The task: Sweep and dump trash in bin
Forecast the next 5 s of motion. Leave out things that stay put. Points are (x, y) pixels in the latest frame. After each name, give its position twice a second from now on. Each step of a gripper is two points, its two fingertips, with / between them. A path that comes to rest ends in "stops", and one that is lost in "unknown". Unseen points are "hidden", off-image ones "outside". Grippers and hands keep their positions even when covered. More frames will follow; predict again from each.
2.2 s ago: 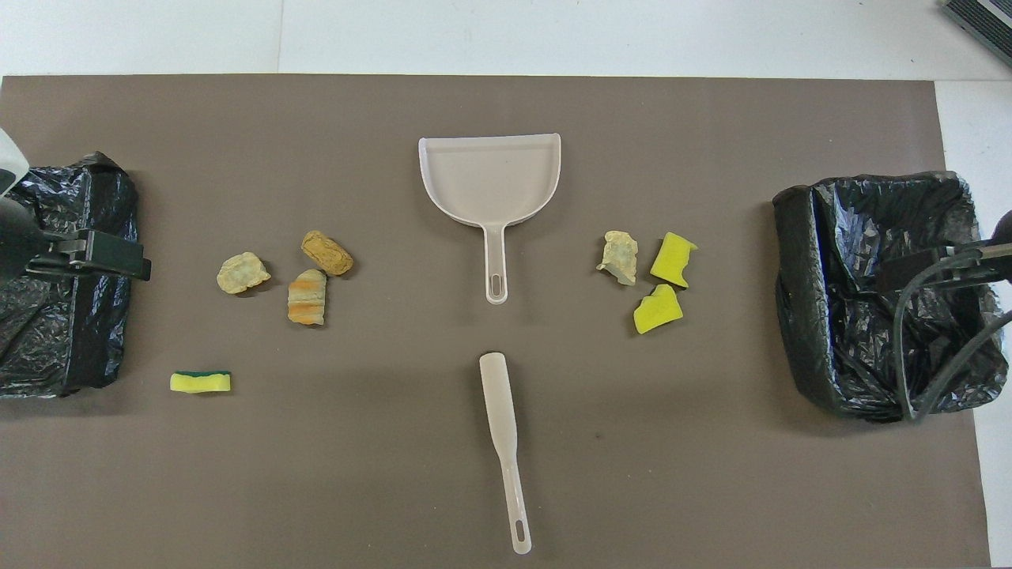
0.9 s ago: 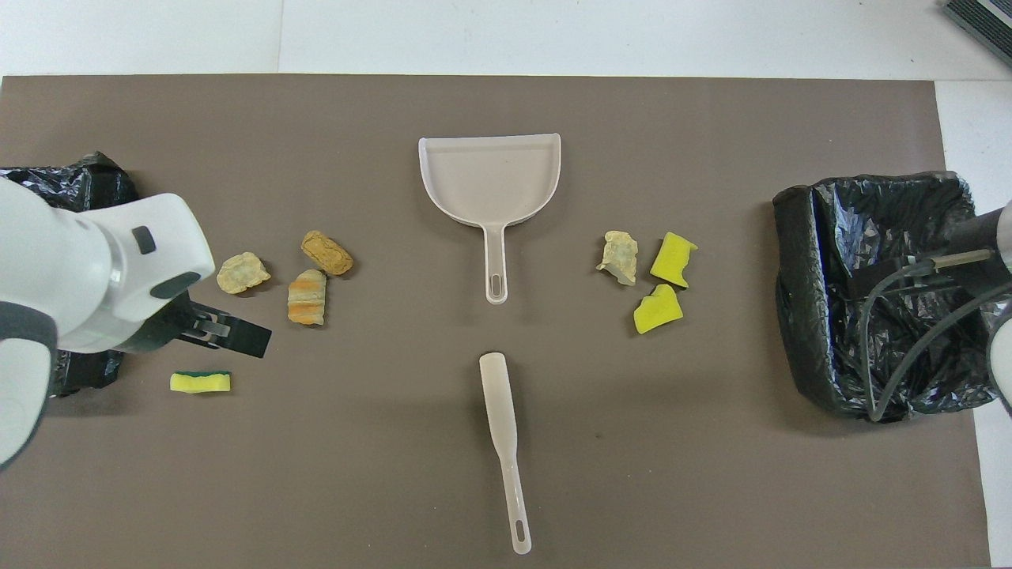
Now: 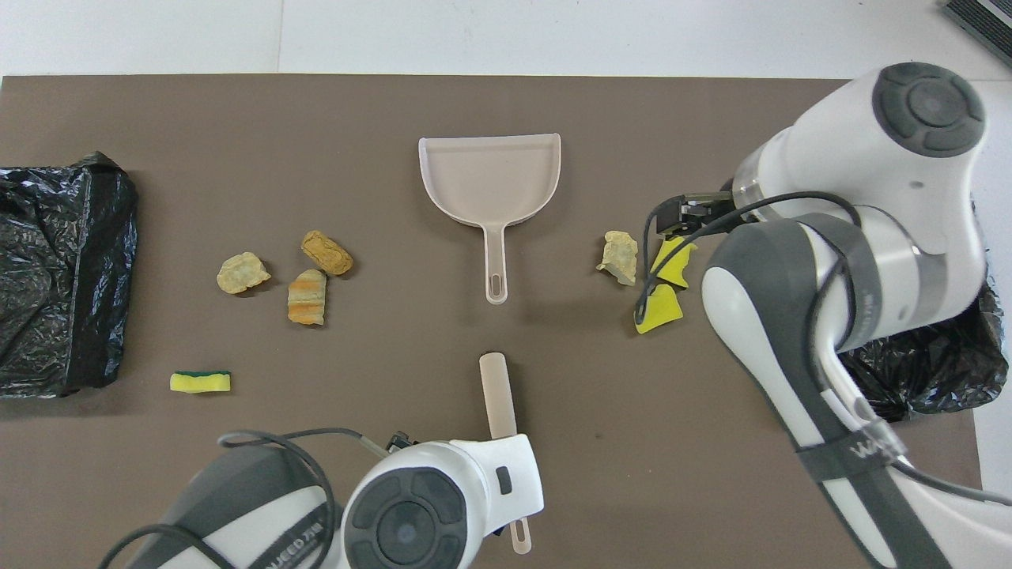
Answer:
beige dustpan: (490, 196) (490, 196) (490, 196) (493, 194) (512, 176) (530, 159) (545, 150) (531, 204) (517, 258) (502, 287) (485, 296)
beige hand brush: (504, 449) (504, 449) (504, 449) (505, 448) (509, 444) (513, 440) (505, 432) (402, 392) (299, 353) (213, 361) (146, 406)
robot's left gripper: (485, 493)/(423, 453) (547, 534)/(485, 514) (559, 521)/(499, 512) (556, 512)/(496, 507) (550, 504)/(502, 500) (534, 500)/(517, 499) (518, 489)/(500, 489) (432, 429)/(413, 429) (318, 399)/(297, 400) (181, 391)/(160, 392) (140, 458)/(119, 460)
robot's right gripper: (734, 233)/(666, 231) (597, 230)/(534, 222) (525, 271)/(466, 262) (518, 259)/(460, 256) (511, 264)/(482, 266) (522, 254)/(503, 255) (600, 220)/(580, 225) (661, 223)/(647, 239) (652, 263)/(647, 283) (592, 294)/(588, 314) (576, 298)/(573, 318)

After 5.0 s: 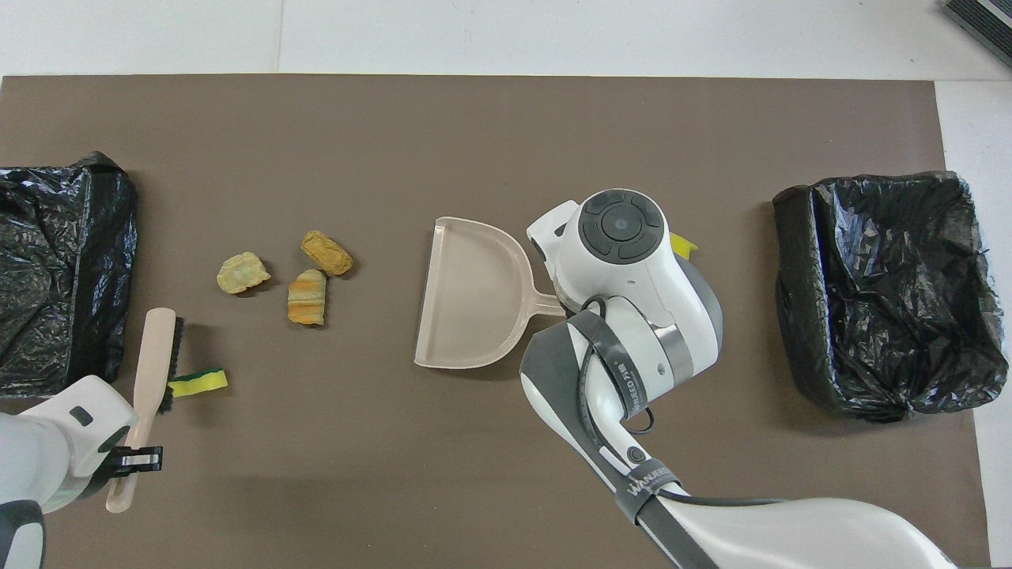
beige hand brush: (145, 406) (168, 406) (221, 364) (235, 335) (231, 294) (263, 274) (344, 296) (412, 325) (353, 328) (246, 329) (263, 349)
pale crumpled food piece: (242, 273) (242, 273) (258, 256) (272, 234) (268, 234) (300, 238) (381, 261) (455, 284) (483, 294) stops
brown nugget: (327, 251) (327, 251) (327, 251) (328, 250) (329, 250) (341, 256) (392, 293) (456, 330) (484, 347) (487, 354) (487, 356)
striped bread piece: (307, 297) (307, 297) (307, 297) (310, 295) (311, 294) (311, 294) hidden (340, 322) (340, 322) (340, 322) (353, 326)
yellow and green sponge piece: (198, 381) (207, 372) (250, 343) (273, 318) (274, 308) hidden (281, 300) (281, 300) (281, 300) (281, 300) (307, 302)
robot's left gripper: (140, 456)/(119, 458) (165, 460)/(144, 462) (232, 408)/(213, 409) (251, 389)/(233, 390) (220, 350)/(201, 349) (246, 316)/(228, 313) (326, 342)/(310, 337) (430, 385)/(415, 383) (371, 384)/(356, 384) (231, 376)/(213, 376) (249, 401)/(231, 402)

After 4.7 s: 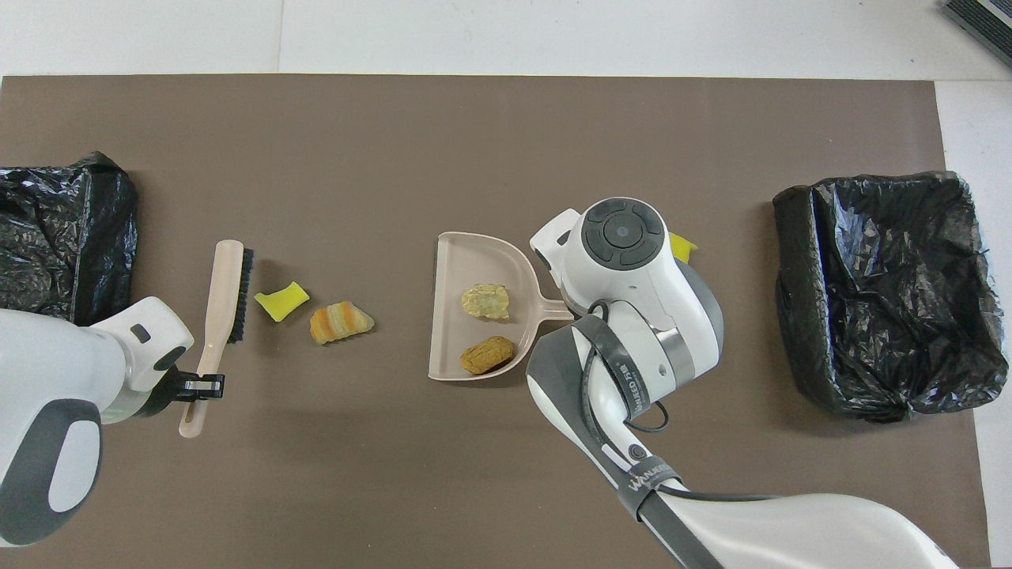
beige dustpan: (493, 307) (493, 307) (493, 307) (500, 305) (500, 305) (505, 297) (518, 265) (609, 228) (760, 218) (920, 269) (1002, 300)
beige hand brush: (217, 335) (290, 358) (394, 363) (481, 365) (435, 353) (411, 343) (403, 334) (405, 368) (463, 458) (471, 475) (473, 471)
pale crumpled food piece: (485, 302) (485, 302) (485, 302) (516, 280) (514, 284) (519, 279) (537, 249) (628, 218) (782, 210) (941, 258) (1010, 277)
brown nugget: (487, 356) (487, 356) (487, 356) (513, 345) (504, 347) (505, 339) (517, 311) (599, 281) (748, 273) (903, 324) (990, 352)
striped bread piece: (340, 322) (361, 328) (438, 332) (511, 318) (492, 319) (495, 311) (509, 279) (595, 245) (746, 236) (900, 282) (985, 308)
yellow and green sponge piece: (281, 300) (322, 303) (419, 302) (506, 286) (466, 286) (464, 265) (482, 226) (571, 189) (729, 175) (884, 226) (964, 259)
robot's left gripper: (214, 387)/(195, 387) (295, 408)/(277, 409) (407, 416)/(391, 416) (497, 419)/(480, 420) (448, 406)/(432, 407) (424, 395)/(407, 397) (417, 389)/(399, 391) (415, 421)/(396, 423) (475, 511)/(457, 512) (485, 526)/(463, 528) (491, 495)/(426, 503)
robot's right gripper: (582, 301)/(581, 321) (582, 301)/(581, 321) (582, 301)/(581, 320) (588, 300)/(587, 319) (588, 300)/(586, 319) (592, 297)/(590, 316) (612, 277)/(608, 297) (707, 254)/(701, 274) (873, 256)/(867, 276) outside outside

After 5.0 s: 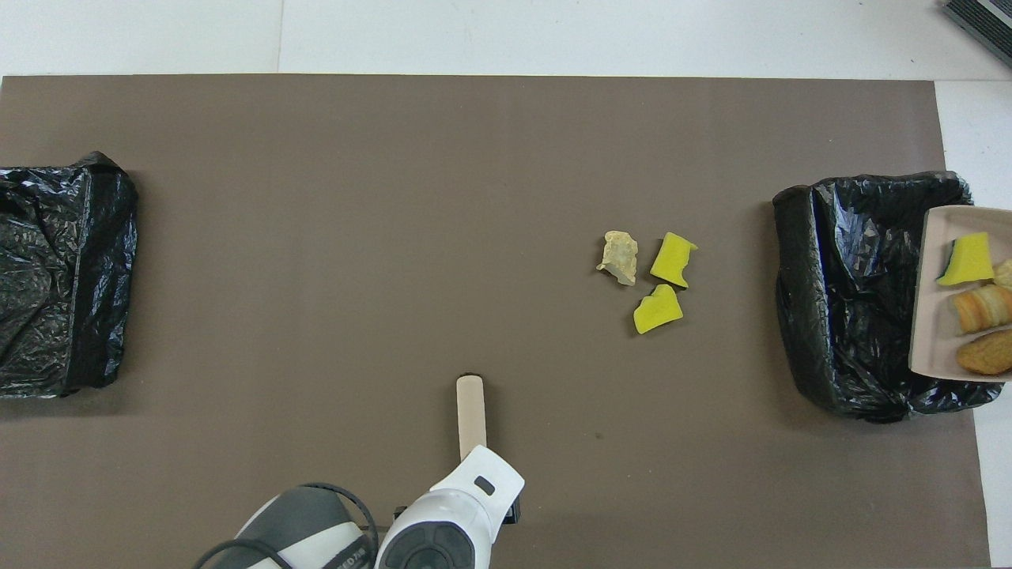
beige dustpan: (1002, 300) (1000, 291) (993, 293) (1004, 276) (981, 237) (810, 183) (642, 170) (507, 188) (454, 211) (462, 211) (462, 214)
pale crumpled food piece: (1010, 277) (1000, 275) (926, 295) (921, 286) hidden hidden hidden (917, 280) stops
brown nugget: (990, 352) (982, 348) (936, 362) (936, 360) (936, 359) hidden hidden (936, 359) stops
striped bread piece: (985, 308) (975, 308) (910, 332) (919, 331) (922, 330) hidden hidden (922, 330) stops
yellow and green sponge piece: (965, 259) (950, 262) (886, 281) (889, 283) hidden hidden hidden (893, 280) stops
robot's left gripper: (492, 497)/(428, 505) (419, 401)/(349, 401) (301, 322)/(232, 312) (194, 272)/(123, 269) (122, 271)/(37, 275) (105, 272)/(15, 277) (103, 264)/(13, 264) (109, 255)/(18, 254) stops
robot's right gripper: outside outside outside outside outside (923, 238)/(902, 259) (677, 260)/(655, 268) (508, 271)/(486, 271) (461, 285)/(441, 284) (471, 291)/(444, 289) (530, 282)/(469, 276)

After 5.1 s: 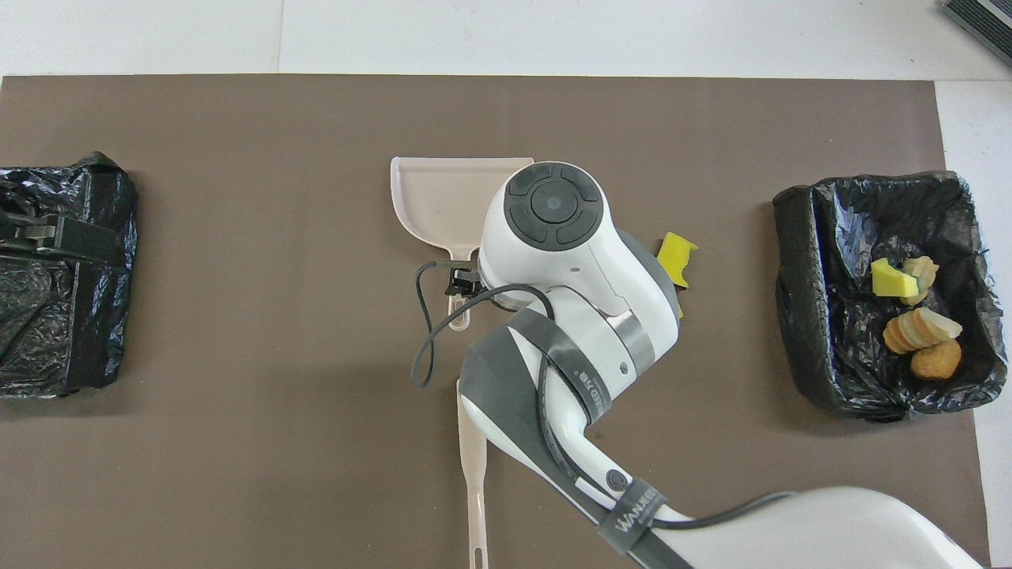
beige dustpan: (462, 215) (462, 215) (462, 215) (462, 215) (462, 215) (462, 215) (462, 215) (462, 215) (477, 213) (476, 204) (447, 193)
beige hand brush: (473, 471) (473, 471) (473, 471) (473, 471) (475, 471) (484, 457) (569, 408) (683, 347) (731, 328) (715, 334) (664, 346)
pale crumpled food piece: hidden (618, 256) (618, 256) (618, 256) (618, 256) (618, 256) (618, 256) (618, 256) (618, 256) (617, 256) (596, 253)
yellow sponge piece: (674, 259) (674, 259) (674, 259) (674, 259) (674, 259) (674, 259) (674, 259) (674, 259) (674, 259) (661, 262) (625, 267)
yellow sponge piece: (658, 310) (658, 310) (658, 310) (658, 310) (658, 310) (658, 310) (658, 310) (658, 310) (658, 310) (651, 313) (621, 320)
robot's left gripper: (113, 255)/(23, 253) (113, 254)/(23, 252) (148, 260)/(63, 256) (235, 264)/(158, 252) (310, 252)/(242, 240) (392, 263)/(332, 251) (451, 282)/(393, 276) (482, 293)/(425, 286) (483, 298)/(444, 293) (470, 293)/(449, 291) (397, 260)/(379, 250)
robot's right gripper: (536, 298)/(472, 290) (529, 423)/(460, 421) (520, 504)/(455, 508) (511, 519)/(450, 524) (499, 520)/(465, 523) (490, 512)/(473, 512) (554, 477)/(536, 475) (680, 398)/(662, 397) (776, 366)/(758, 368) (737, 373)/(720, 375) (678, 388)/(662, 389)

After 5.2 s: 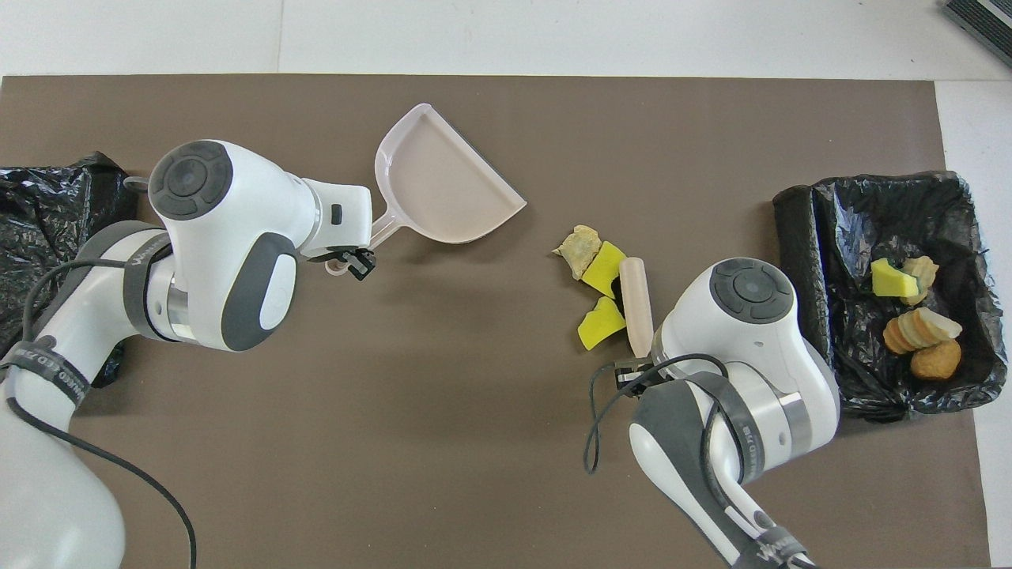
beige dustpan: (432, 190) (411, 245) (440, 289) (454, 291) (465, 294) (473, 295) (462, 286) (468, 289) (479, 293) (476, 291) (449, 275)
beige hand brush: (644, 351) (649, 317) (670, 312) (613, 341) (536, 360) (517, 361) (578, 313) (570, 301) (548, 311) (552, 312) (564, 335)
pale crumpled food piece: (579, 250) (572, 247) (579, 248) (554, 245) (532, 245) (541, 250) (538, 250) (523, 259) (500, 269) (490, 270) (459, 254)
yellow sponge piece: (604, 269) (608, 248) (634, 244) (581, 268) (510, 289) (484, 286) (472, 274) (477, 278) (479, 287) (460, 289) (428, 275)
yellow sponge piece: (601, 322) (598, 318) (597, 318) (576, 324) (507, 341) (481, 339) (503, 325) (509, 327) (512, 332) (498, 332) (473, 316)
robot's left gripper: (363, 253)/(349, 239) (305, 271)/(301, 251) (339, 290)/(340, 269) (351, 305)/(349, 285) (369, 318)/(366, 298) (378, 321)/(375, 302) (359, 314)/(354, 295) (374, 320)/(370, 300) (397, 329)/(393, 309) (384, 307)/(383, 287) (324, 285)/(323, 265)
robot's right gripper: (657, 392)/(640, 393) (662, 360)/(645, 360) (688, 352)/(671, 354) (627, 381)/(611, 382) (536, 410)/(520, 408) (519, 412)/(502, 409) (618, 354)/(601, 359) (605, 324)/(590, 331) (555, 362)/(539, 366) (577, 362)/(559, 364) (579, 395)/(559, 396)

